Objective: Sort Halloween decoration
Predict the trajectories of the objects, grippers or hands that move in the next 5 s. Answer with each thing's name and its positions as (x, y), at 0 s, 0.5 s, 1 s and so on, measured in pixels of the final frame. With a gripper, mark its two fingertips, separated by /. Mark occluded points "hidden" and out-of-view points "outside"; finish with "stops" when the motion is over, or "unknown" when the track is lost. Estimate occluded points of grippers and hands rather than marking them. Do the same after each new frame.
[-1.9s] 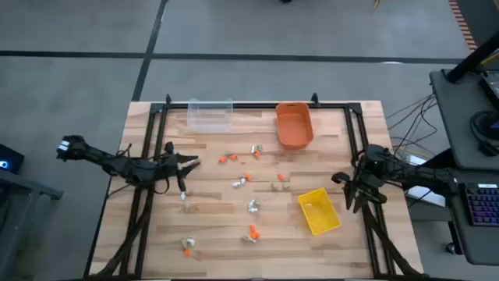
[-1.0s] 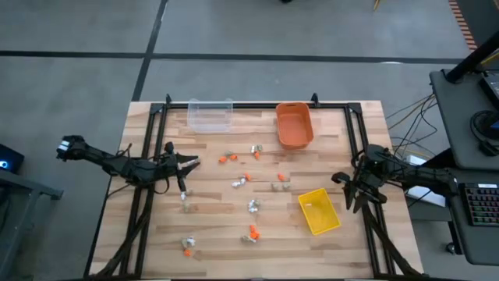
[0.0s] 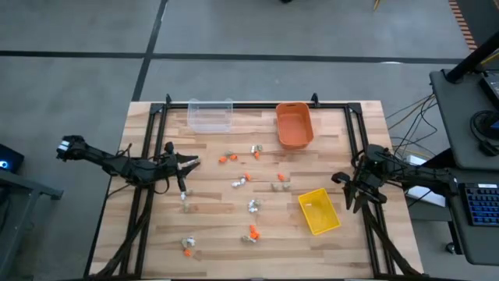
robot's left gripper: (198, 158)/(200, 162) (198, 158)/(200, 162) (198, 158)/(200, 162) (198, 158)/(200, 162) (198, 158)/(200, 162) (198, 155)/(199, 159) (194, 147)/(195, 151) (198, 156)/(198, 160) (210, 166)/(210, 169) (219, 168)/(220, 172) (220, 168)/(220, 172)
robot's right gripper: (352, 213)/(347, 210) (352, 213)/(347, 210) (352, 213)/(347, 210) (352, 213)/(347, 210) (352, 213)/(347, 210) (365, 216)/(361, 214) (316, 153)/(316, 148) (307, 144)/(307, 140) (297, 152)/(299, 149) (287, 154)/(290, 151) (273, 157)/(276, 153)

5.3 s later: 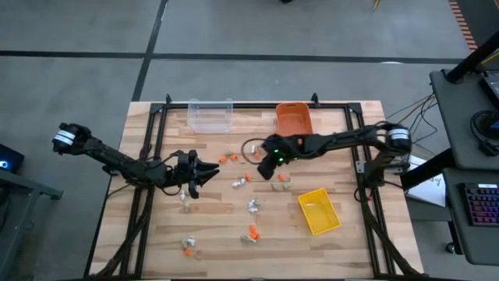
robot's right gripper: (259, 165)/(261, 162) (249, 174)/(252, 171) (247, 174)/(249, 171) (246, 176)/(249, 172) (248, 174)/(248, 174) (248, 172)/(248, 172) (249, 173)/(249, 173) (248, 173)/(250, 172) (248, 170)/(254, 166) (249, 172)/(254, 169) (250, 173)/(250, 173)

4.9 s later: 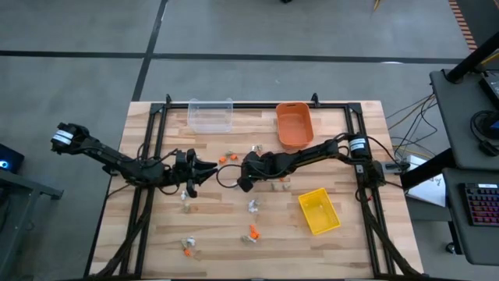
robot's left gripper: (218, 166)/(218, 169) (215, 163)/(215, 167) (215, 164)/(215, 168) (215, 164)/(215, 168) (215, 162)/(215, 167) (214, 154)/(215, 159) (224, 164)/(225, 168) (217, 183)/(217, 188) (228, 166)/(228, 171) (228, 146)/(228, 150) (230, 150)/(230, 155)
robot's right gripper: (250, 173)/(250, 172) (248, 169)/(248, 168) (271, 129)/(271, 129) (292, 121)/(292, 120) (290, 123)/(293, 121) (286, 119)/(291, 115) (278, 155)/(280, 150) (282, 186)/(282, 183) stops

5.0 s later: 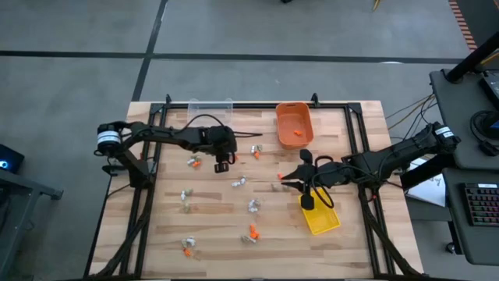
small orange pumpkin: (233, 157) (233, 157) (233, 157) hidden hidden (226, 174) (227, 175) (227, 174) (226, 174) (226, 174) hidden
small grey skull: hidden hidden hidden hidden hidden hidden hidden hidden hidden (246, 156) (267, 173)
robot's left gripper: (230, 150)/(230, 155) (229, 146)/(230, 156) (229, 149)/(230, 158) (228, 153)/(228, 157) (227, 156)/(227, 156) (225, 155)/(225, 161) (234, 154)/(233, 163) (233, 157)/(232, 163) (235, 157)/(234, 157) (246, 152)/(246, 153) (267, 174)/(267, 174)
robot's right gripper: (282, 183)/(282, 180) (282, 183)/(282, 180) (282, 184)/(282, 180) (282, 184)/(282, 180) (282, 184)/(282, 180) (282, 184)/(282, 180) (282, 184)/(282, 180) (282, 184)/(282, 180) (282, 184)/(282, 180) (283, 184)/(283, 181) (287, 198)/(286, 194)

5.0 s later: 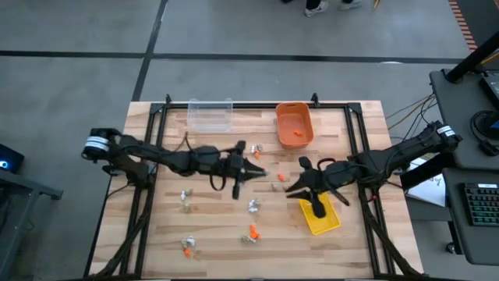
small grey skull: (267, 173) (291, 190) (306, 195) (310, 198) hidden hidden hidden hidden hidden hidden hidden
robot's left gripper: (267, 174)/(267, 174) (292, 190)/(292, 190) (306, 197)/(306, 198) (307, 198)/(307, 200) (307, 197)/(307, 203) (279, 189)/(279, 195) (235, 177)/(235, 182) (231, 181)/(232, 185) (236, 178)/(238, 188) (235, 180)/(237, 188) (235, 182)/(236, 185)
robot's right gripper: (287, 198)/(286, 194) (307, 213)/(305, 209) (307, 215)/(305, 211) (307, 214)/(305, 211) (307, 214)/(305, 211) (303, 208)/(301, 204) (295, 204)/(293, 200) (286, 201)/(285, 197) (284, 198)/(283, 194) stops

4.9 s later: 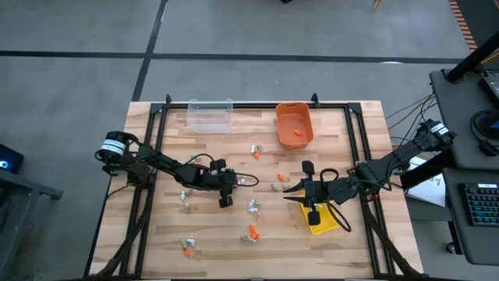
small silver skull: (235, 184) hidden hidden hidden hidden hidden hidden hidden (216, 115) stops
robot's left gripper: (235, 182)/(236, 186) (237, 184)/(238, 186) (226, 166)/(226, 167) (208, 120)/(209, 121) (208, 113)/(209, 113) (210, 113)/(211, 114) (210, 112)/(211, 115) (217, 113)/(218, 115) (223, 126)/(225, 129) (224, 150)/(225, 153) (224, 152)/(225, 155)
robot's right gripper: (284, 197)/(283, 193) (284, 197)/(283, 193) (284, 197)/(283, 193) (284, 197)/(283, 193) (284, 197)/(283, 193) (284, 197)/(283, 193) (284, 197)/(284, 194) (284, 195)/(284, 191) (281, 180)/(281, 176) (273, 171)/(274, 169) (284, 174)/(286, 172)

